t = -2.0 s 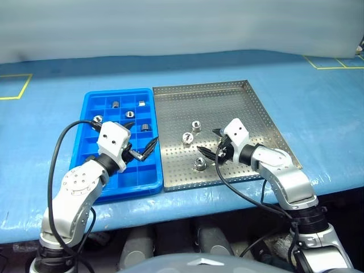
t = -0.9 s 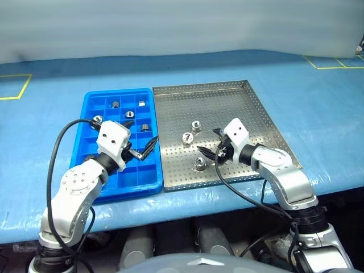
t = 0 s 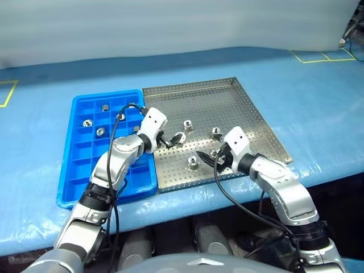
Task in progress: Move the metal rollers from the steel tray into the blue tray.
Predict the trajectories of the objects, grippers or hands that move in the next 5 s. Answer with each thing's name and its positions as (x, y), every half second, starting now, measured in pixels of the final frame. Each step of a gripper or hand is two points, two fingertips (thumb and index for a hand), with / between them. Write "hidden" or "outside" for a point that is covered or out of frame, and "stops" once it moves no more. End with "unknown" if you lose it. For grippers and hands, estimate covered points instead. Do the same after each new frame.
metal roller: (180, 139) (165, 132) (151, 126) (119, 124) (109, 133) (100, 141) (89, 148) (80, 154) (75, 157) (82, 153) (89, 148)
metal roller: (193, 163) (189, 162) (186, 162) (186, 161) (192, 162) (198, 163) (197, 163) (189, 161) (176, 158) (144, 162) (113, 166)
metal roller: (188, 126) (183, 125) (179, 125) (179, 125) (186, 126) (193, 126) (194, 126) (183, 126) (179, 125) (186, 126) (194, 126)
metal roller: (216, 133) (211, 132) (207, 131) (207, 130) (215, 132) (222, 135) (222, 134) (212, 132) (207, 131) (215, 133) (222, 135)
metal roller: (214, 155) (210, 154) (207, 154) hidden hidden hidden (219, 156) (210, 155) (205, 154) hidden hidden
left gripper: (162, 125)/(182, 135) (152, 122)/(170, 130) (143, 120)/(159, 125) (115, 120)/(130, 124) (123, 118)/(141, 126) (130, 117)/(152, 127) (161, 129)/(184, 143) (173, 149)/(191, 160) (170, 155)/(182, 163) (138, 159)/(152, 166) (107, 164)/(122, 169)
right gripper: (196, 151)/(213, 135) (187, 151)/(202, 133) (178, 151)/(191, 131) (166, 158)/(175, 133) (170, 158)/(180, 135) (175, 158)/(186, 136) (191, 161)/(203, 140) (196, 165)/(208, 144) (191, 164)/(204, 144) (179, 167)/(190, 145) (167, 170)/(176, 147)
human hand: outside outside outside (342, 207)/(347, 204) (332, 202)/(338, 198) (322, 197)/(330, 192) (312, 184)/(320, 183) (302, 177)/(310, 173) (297, 172)/(304, 168) (303, 181)/(312, 176) (310, 189)/(320, 184)

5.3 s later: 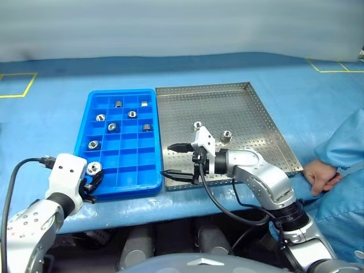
metal roller: (94, 145) hidden hidden (78, 154) (63, 164) (64, 163) (58, 169) (51, 175) (46, 178) hidden hidden
metal roller: (94, 169) (93, 177) (90, 184) (78, 193) (65, 205) (67, 204) (61, 210) (56, 216) (53, 220) (61, 210) hidden
metal roller: (198, 127) (200, 127) (197, 127) (184, 125) (196, 113) (230, 125) (222, 122) (214, 119) (212, 119) (223, 122) (245, 129)
metal roller: (226, 136) (228, 137) (225, 136) (212, 132) (199, 130) (200, 130) (195, 129) (189, 128) (182, 125) (138, 125) (107, 140)
metal roller: hidden hidden hidden (210, 155) (200, 152) (201, 152) (196, 152) (191, 151) (187, 151) (196, 152) hidden
left gripper: (89, 167)/(104, 171) (105, 147)/(125, 155) (135, 128)/(158, 137) (162, 119)/(180, 129) (163, 126)/(179, 135) (164, 126)/(180, 136) (175, 125)/(189, 134) (186, 125)/(197, 132) (178, 122)/(190, 127) (134, 120)/(149, 126) (102, 135)/(119, 140)
right gripper: (160, 172)/(167, 148) (166, 167)/(175, 144) (177, 161)/(189, 139) (190, 158)/(205, 138) (191, 157)/(206, 138) (189, 156)/(204, 136) (193, 160)/(208, 140) (196, 164)/(211, 144) (192, 159)/(208, 140) (180, 156)/(194, 137) (171, 157)/(183, 136)
human hand: (314, 195)/(324, 189) (317, 197)/(327, 191) (292, 170)/(294, 166) (195, 113)/(190, 111) (200, 115)/(191, 110) (245, 116)/(226, 110) (266, 133)/(255, 130) (287, 150)/(283, 149) (283, 147)/(279, 146) (295, 155)/(291, 154) (320, 174)/(315, 173)

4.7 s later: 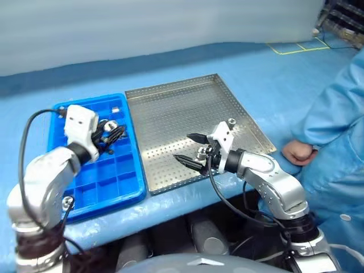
metal roller: hidden (96, 144) (93, 146) (89, 147) (55, 171) (18, 209) (13, 215) (13, 215) (13, 217) (14, 215) (16, 212)
metal roller: (68, 202) hidden hidden (86, 185) (59, 213) (32, 250) (30, 255) (30, 255) hidden hidden (43, 239)
metal roller: (231, 123) (254, 133) (256, 134) (253, 133) (219, 121) hidden hidden hidden hidden hidden (151, 107)
metal roller: (111, 126) (104, 150) hidden hidden (79, 183) (48, 215) (44, 220) (44, 220) (45, 221) (45, 220) (59, 206)
metal roller: (202, 153) hidden hidden hidden (194, 151) hidden hidden hidden hidden hidden (164, 150)
metal roller: hidden hidden hidden (245, 151) (215, 140) hidden hidden hidden (185, 136) (187, 136) (202, 141)
left gripper: (107, 120)/(125, 126) (99, 145)/(116, 149) (127, 134)/(146, 142) (173, 110)/(190, 122) (196, 107)/(211, 116) (191, 113)/(205, 123) (181, 109)/(196, 119) (176, 107)/(190, 119) (179, 110)/(192, 120) (172, 105)/(184, 113) (144, 104)/(156, 110)
right gripper: (173, 155)/(187, 135) (169, 158)/(180, 136) (177, 160)/(188, 138) (191, 165)/(202, 141) (192, 172)/(209, 150) (196, 177)/(216, 159) (196, 179)/(216, 162) (194, 181)/(214, 164) (193, 180)/(213, 162) (191, 171)/(209, 153) (183, 159)/(201, 141)
human hand: (304, 160)/(299, 160) (330, 183)/(326, 181) (332, 185)/(327, 182) (328, 181)/(323, 179) (290, 152)/(285, 151) (249, 131)/(245, 130) (244, 128)/(239, 126) (244, 128)/(240, 127) (243, 127)/(238, 126) (244, 127)/(239, 126) (263, 136)/(258, 135)

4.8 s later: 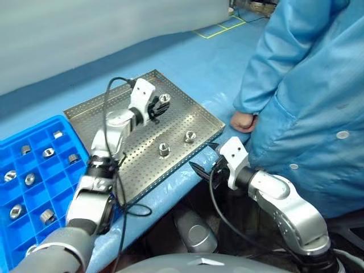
metal roller: (16, 212) hidden hidden hidden (78, 155) (125, 145) (172, 136) hidden (197, 133) (200, 133) (203, 134)
metal roller: (33, 252) (59, 220) (79, 195) (81, 193) hidden hidden hidden (81, 192) (85, 189) (89, 185) (92, 182)
metal roller: (164, 100) (131, 117) (106, 133) (119, 148) hidden hidden hidden (120, 149) (124, 147) (129, 145) (133, 144)
metal roller: (48, 217) (77, 190) (100, 169) (102, 168) hidden hidden hidden (102, 168) (106, 165) (111, 162) (114, 161)
metal roller: (164, 150) hidden hidden hidden (213, 154) (213, 155) (213, 156) (187, 146) (143, 154) (127, 171) (129, 178)
metal roller: (189, 137) (220, 146) (245, 154) (247, 154) hidden hidden (246, 154) (246, 154) (250, 157) (255, 161) (257, 162)
left gripper: (158, 97)/(169, 104) (123, 114)/(137, 120) (99, 131)/(114, 135) (102, 126)/(123, 130) (125, 131)/(148, 137) (129, 130)/(150, 138) (133, 129)/(152, 138) (97, 129)/(117, 133) (71, 132)/(91, 132) (71, 135)/(92, 136) (83, 136)/(104, 138)
right gripper: (189, 162)/(207, 144) (174, 155)/(191, 136) (163, 148)/(179, 130) (175, 150)/(191, 132) (196, 161)/(213, 144) (200, 160)/(214, 146) (204, 159)/(216, 148) (176, 148)/(188, 138) (132, 159)/(144, 148) (115, 177)/(128, 163) (125, 168)/(138, 153)
human hand: (248, 129)/(243, 127) (286, 147)/(280, 146) (313, 148)/(307, 148) (152, 103)/(144, 103) (83, 154)/(76, 148) (163, 144)/(155, 140) (243, 135)/(235, 133) (292, 157)/(296, 154) (309, 180)/(323, 178) outside outside

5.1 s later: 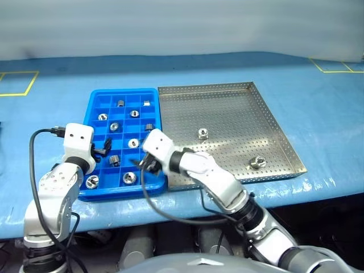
metal roller: (203, 134) hidden hidden hidden (164, 130) (156, 142) (146, 154) (146, 159) (141, 161) (139, 163) (138, 164)
metal roller: (92, 181) hidden hidden hidden (89, 184) (90, 183) (90, 183) (92, 181) hidden hidden (78, 193)
metal roller: (130, 178) (126, 179) (126, 178) (127, 178) (125, 179) (125, 178) (125, 178) (127, 177) (121, 182) (118, 184) (117, 185)
metal roller: (258, 163) (255, 162) (256, 162) (256, 162) (255, 161) (255, 162) (255, 162) (257, 163) hidden (247, 158) (246, 157)
left gripper: (89, 136)/(110, 138) (118, 128)/(139, 135) (116, 131)/(137, 137) (115, 131)/(136, 137) (102, 129)/(123, 133) (100, 130)/(120, 134) (101, 131)/(121, 135) (101, 131)/(122, 135) (122, 125)/(142, 130) (131, 128)/(151, 134) (142, 122)/(162, 128)
right gripper: (130, 160)/(143, 145) (177, 130)/(195, 119) (187, 132)/(204, 122) (193, 131)/(206, 125) (162, 132)/(174, 123) (146, 147)/(158, 136) (136, 159)/(149, 149) (134, 160)/(150, 146) (190, 101)/(209, 94) (219, 86)/(241, 82) (215, 78)/(236, 74)

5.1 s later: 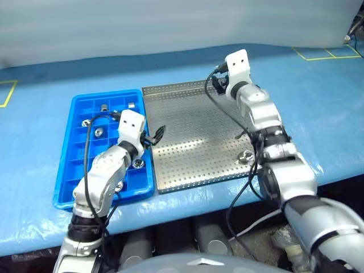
metal roller: (138, 164) hidden (80, 201) (76, 204) (83, 197) (88, 193) (95, 187) (112, 175) (134, 164) (146, 160) (154, 158)
metal roller: (78, 193) (60, 214) (24, 266) hidden (28, 262) (32, 255) (38, 245) (56, 221) (78, 196) (90, 185) (97, 178)
metal roller: hidden (97, 160) (51, 196) (47, 200) (55, 191) (60, 186) (69, 179) (90, 164) (115, 150) (130, 144) (138, 141)
metal roller: hidden (79, 184) (38, 230) (34, 235) (41, 224) (46, 218) (54, 209) (73, 190) (97, 171) (111, 162) (119, 158)
metal roller: (117, 185) hidden (65, 235) (62, 239) (69, 231) (73, 227) (79, 219) (94, 203) (114, 188) (125, 181) (132, 176)
metal roller: (246, 157) (221, 146) hidden hidden (183, 137) (184, 136) (177, 127) (140, 122) (99, 132) (98, 138) (99, 143)
left gripper: (144, 120)/(165, 126) (192, 109)/(211, 118) (206, 123)/(221, 136) (196, 112)/(214, 122) (182, 120)/(197, 128) (180, 129)/(194, 136) (173, 123)/(186, 128) (136, 119)/(149, 123) (93, 129)/(106, 132) (91, 132)/(105, 134) (88, 133)/(108, 134)
right gripper: (213, 76)/(234, 72) (217, 130)/(238, 118) (214, 150)/(235, 135) (211, 146)/(231, 132) (206, 147)/(225, 132) (204, 146)/(223, 131) (198, 144)/(216, 129) (180, 143)/(197, 127) (164, 144)/(178, 127) stops

